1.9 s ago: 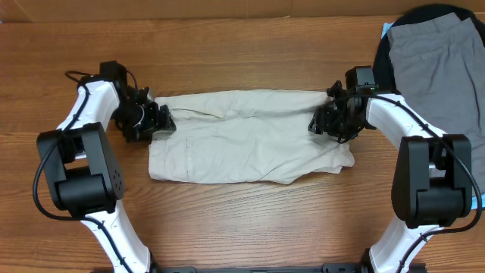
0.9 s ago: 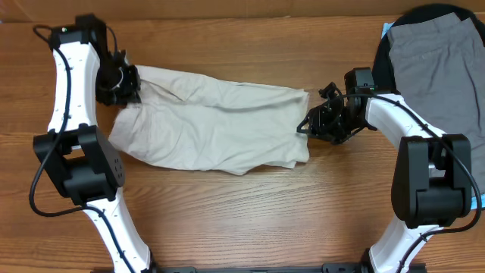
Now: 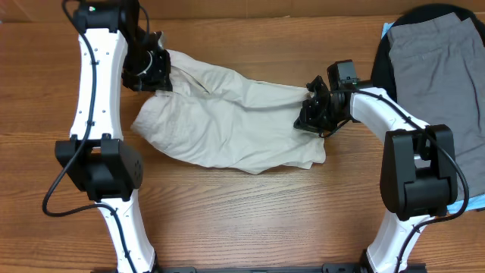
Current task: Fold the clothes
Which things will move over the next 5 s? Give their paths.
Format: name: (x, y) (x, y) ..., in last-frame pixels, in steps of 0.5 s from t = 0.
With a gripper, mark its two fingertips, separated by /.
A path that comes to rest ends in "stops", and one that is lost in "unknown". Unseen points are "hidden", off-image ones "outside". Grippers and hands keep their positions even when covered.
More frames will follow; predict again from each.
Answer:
beige shorts: (227, 119) (224, 113) (246, 113) (263, 114) (270, 115) (275, 115) (272, 114) (269, 114) (265, 113) (216, 97) (137, 76)
robot's left gripper: (168, 87)/(169, 87) (176, 80)/(178, 80) (235, 80)/(237, 80) (269, 91)/(279, 89) (284, 97)/(298, 96) (278, 109)/(312, 122) (292, 127)/(317, 152) (289, 125)/(310, 152) (277, 138)/(288, 156) (233, 109)/(235, 109) (147, 85)/(149, 85)
robot's right gripper: (296, 125)/(296, 125) (296, 124)/(296, 124) (297, 126)/(297, 126) (302, 124)/(302, 124) (365, 78)/(365, 78) (379, 82)/(390, 89) (378, 83)/(396, 95) (379, 84)/(399, 97) (381, 81)/(401, 95) stops

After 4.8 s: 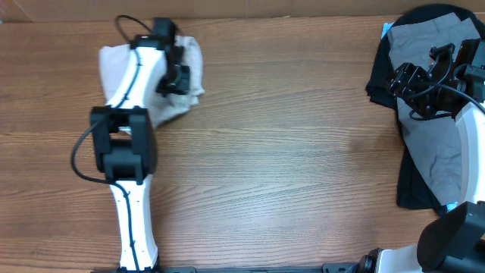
beige shorts: (150, 81) (117, 69) (105, 66) (104, 67) (104, 67) (94, 63) stops
robot's left gripper: (176, 90)/(178, 90) (131, 85)/(133, 86) (106, 76)/(136, 88) (135, 55)/(170, 61) (146, 87)/(177, 89) (130, 85)/(160, 84) (131, 79)/(162, 80) (134, 74)/(165, 75) (135, 67)/(166, 69) (124, 43)/(159, 45) (101, 3)/(143, 5)
robot's right gripper: (382, 81)/(402, 95) (384, 80)/(403, 94) (385, 80)/(405, 95) (384, 81)/(404, 96) (384, 81)/(404, 96) (384, 85)/(405, 101) (384, 88)/(405, 103) (385, 88)/(405, 103) (386, 89)/(407, 104) (392, 72)/(424, 90) (422, 83)/(471, 96)

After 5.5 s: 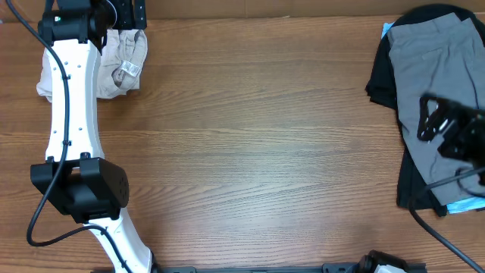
robot's left gripper: (101, 4)/(143, 6) (102, 5)/(143, 7) (102, 5)/(143, 7) (102, 5)/(143, 7) (102, 5)/(143, 7) (97, 5)/(139, 7) (81, 18)/(131, 22) (111, 136)/(157, 138) (120, 153)/(163, 154) (121, 160)/(163, 160) (121, 160)/(163, 160)
robot's right gripper: (423, 97)/(474, 109) (358, 130)/(401, 123) (340, 156)/(378, 149) stops

